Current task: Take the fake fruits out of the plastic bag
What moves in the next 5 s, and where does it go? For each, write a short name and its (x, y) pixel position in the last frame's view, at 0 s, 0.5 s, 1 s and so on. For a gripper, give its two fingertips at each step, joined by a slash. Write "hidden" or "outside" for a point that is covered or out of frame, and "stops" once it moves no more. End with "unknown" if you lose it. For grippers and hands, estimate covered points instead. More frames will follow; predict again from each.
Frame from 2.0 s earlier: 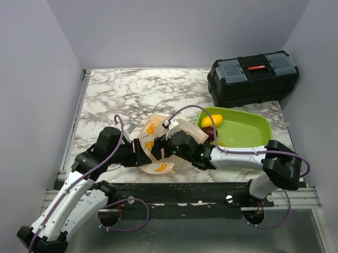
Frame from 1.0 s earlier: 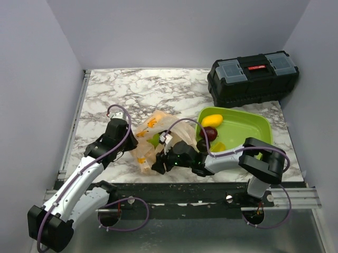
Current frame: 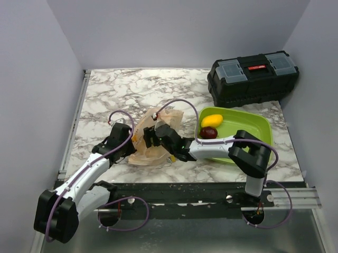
green apple: hidden hidden hidden (148, 141) (147, 146) (143, 147) (164, 125) (201, 106) hidden (225, 133) (224, 135)
long yellow mango: hidden hidden hidden (153, 128) (154, 126) (154, 125) (156, 121) (155, 124) stops
robot's left gripper: (134, 149)/(134, 149) (135, 149)/(135, 149) (135, 150)/(135, 150) (135, 148)/(135, 148) (135, 147)/(135, 147) (134, 143)/(134, 143) (132, 143)/(132, 143) (130, 142)/(131, 142) (130, 142)/(130, 142) (132, 141)/(132, 141) (134, 142)/(135, 142)
robot's right gripper: (144, 136)/(157, 130) (143, 138)/(157, 131) (145, 138)/(158, 131) (146, 146)/(158, 138) (141, 147)/(151, 139) (136, 154)/(141, 147) (156, 124)/(167, 116) (202, 104)/(218, 103) (225, 112)/(239, 118) (222, 128)/(234, 135) (220, 130)/(232, 136)

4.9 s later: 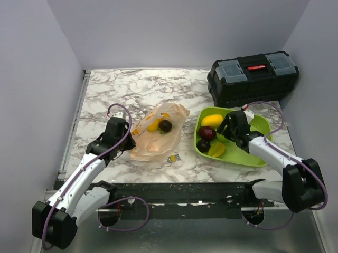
robot's left gripper: (134, 142)/(134, 142) (135, 142)/(135, 142) (139, 143)/(139, 143) stops
robot's right gripper: (220, 129)/(232, 135) (219, 128)/(234, 136) (220, 114)/(236, 121) (198, 110)/(211, 109) (171, 140)/(180, 131) (160, 144)/(169, 138) (155, 131)/(166, 125) (164, 131)/(173, 127) (157, 124)/(168, 119) (160, 124)/(171, 119) (157, 123)/(168, 118)

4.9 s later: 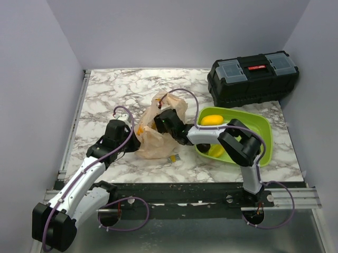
dark purple mangosteen: hidden (160, 125) (161, 125) (151, 140) (159, 152) (166, 155) (195, 134) hidden (232, 125) (230, 123) (229, 122)
robot's left gripper: (141, 144)/(141, 144) (137, 140)/(137, 140) (133, 137)/(133, 137) (131, 134)/(132, 134) (126, 131)/(126, 131) (124, 130)/(124, 130) (122, 129)/(122, 129) (123, 130)/(123, 130) (126, 131)/(126, 131) (129, 132)/(129, 132) (130, 134)/(136, 133)
robot's right gripper: (158, 124)/(168, 119) (153, 134)/(162, 129) (154, 131)/(162, 126) (146, 147)/(150, 142) (155, 160)/(156, 154) (163, 166)/(164, 159) (183, 135)/(193, 129) (225, 122)/(236, 128) (232, 124)/(240, 132) (226, 121)/(236, 130) (225, 119)/(237, 128)

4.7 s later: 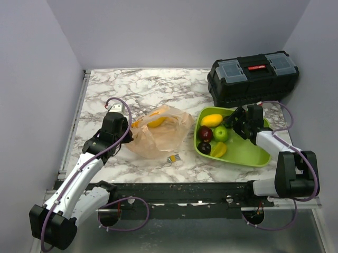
robot's left gripper: (130, 133)/(131, 133) (132, 133)/(140, 133) (140, 132)/(143, 132) (141, 132)/(143, 132) (142, 132)/(143, 132) (143, 130)/(144, 130) (141, 135)/(142, 135) (140, 137)/(140, 137) (135, 143)/(136, 143) (134, 148)/(134, 148) (135, 143)/(137, 142)
robot's right gripper: (225, 121)/(236, 131) (226, 114)/(238, 123) (196, 113)/(209, 113) (169, 122)/(180, 111) (156, 145)/(167, 131) (144, 164)/(144, 164) (140, 175)/(145, 163) (144, 161)/(154, 145) (151, 148)/(157, 144) (145, 143)/(148, 140) (144, 144)/(147, 142)

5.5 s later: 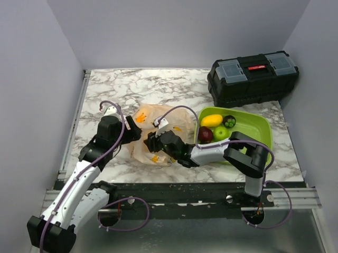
translucent peach plastic bag: (161, 134) (159, 134) (161, 130) (160, 127) (160, 125) (163, 125) (171, 125) (171, 124) (165, 124) (165, 128) (166, 131)
robot's left gripper: (126, 133)/(140, 130) (119, 118)/(130, 111) (132, 105)/(139, 100) (139, 111)/(144, 107) (148, 126)/(152, 122) (145, 122)/(148, 117) (140, 118)/(149, 112) (151, 132)/(154, 131) (137, 119)/(137, 119) (137, 133)/(145, 130) (135, 133)/(150, 131)
robot's right gripper: (144, 141)/(150, 137) (149, 136)/(157, 134) (151, 125)/(160, 125) (148, 124)/(160, 124) (148, 122)/(162, 121) (144, 121)/(153, 120) (159, 121)/(168, 119) (158, 121)/(167, 119) (161, 123)/(169, 120) (154, 127)/(161, 126) (156, 129)/(164, 128)

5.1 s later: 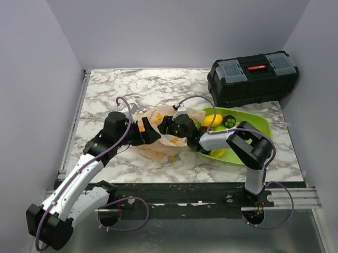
translucent peach plastic bag: (166, 132) (166, 132) (165, 132) (165, 131) (166, 131) (165, 132) (165, 130) (163, 128) (160, 127) (155, 127) (149, 130)
long yellow mango: hidden hidden (164, 133) (164, 134) (164, 135) hidden (164, 135) (168, 134) (174, 139) (164, 153) (162, 163)
robot's left gripper: (145, 137)/(160, 135) (146, 144)/(150, 144) (148, 151)/(150, 151) (150, 152)/(152, 152) (150, 153)/(152, 153) (151, 154)/(153, 153) (148, 151)/(149, 151) (139, 140)/(141, 140) (135, 129)/(136, 128) (134, 126)/(136, 125) (123, 120)/(124, 119)
robot's right gripper: (156, 128)/(165, 127) (158, 126)/(167, 124) (158, 127)/(172, 126) (160, 126)/(171, 124) (159, 134)/(167, 130) (154, 135)/(163, 131) (153, 127)/(162, 124) (159, 136)/(167, 133) (168, 136)/(177, 132) (154, 156)/(158, 152) (158, 172)/(157, 168)

